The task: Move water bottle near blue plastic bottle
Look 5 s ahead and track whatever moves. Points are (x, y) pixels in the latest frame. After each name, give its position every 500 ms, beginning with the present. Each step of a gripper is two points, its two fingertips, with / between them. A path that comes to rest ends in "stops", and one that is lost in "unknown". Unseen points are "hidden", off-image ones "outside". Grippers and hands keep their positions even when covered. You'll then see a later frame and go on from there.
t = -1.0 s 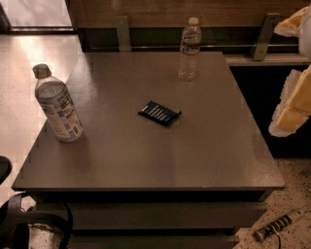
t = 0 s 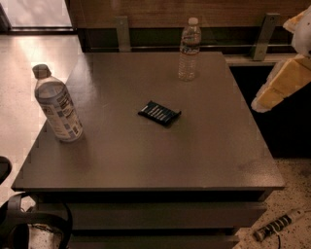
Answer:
robot gripper with yellow fingers: (256, 106)/(285, 25) (237, 91)/(280, 32) (219, 71)/(267, 30) (216, 62)/(264, 28) (211, 61)/(258, 29) (195, 58)/(235, 31) (184, 59)/(220, 36) (177, 61)/(208, 41) (171, 59)/(197, 44) (173, 56)/(189, 47) (173, 54)/(186, 47)

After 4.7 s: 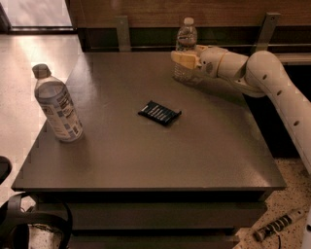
clear water bottle with white cap: (185, 52) (184, 50) (183, 49) (182, 45) (181, 41) (163, 53) (140, 67) (132, 75) (123, 83) (114, 93) (108, 105)
robot gripper with yellow fingers: (173, 55)/(186, 48) (173, 53)/(186, 46) (172, 52)/(185, 44) (170, 48)/(184, 40) (168, 44)/(182, 36) (148, 59)/(164, 48) (125, 74)/(140, 60) (116, 83)/(131, 68) (107, 91)/(122, 75) (99, 101)/(113, 84) (92, 113)/(107, 95)

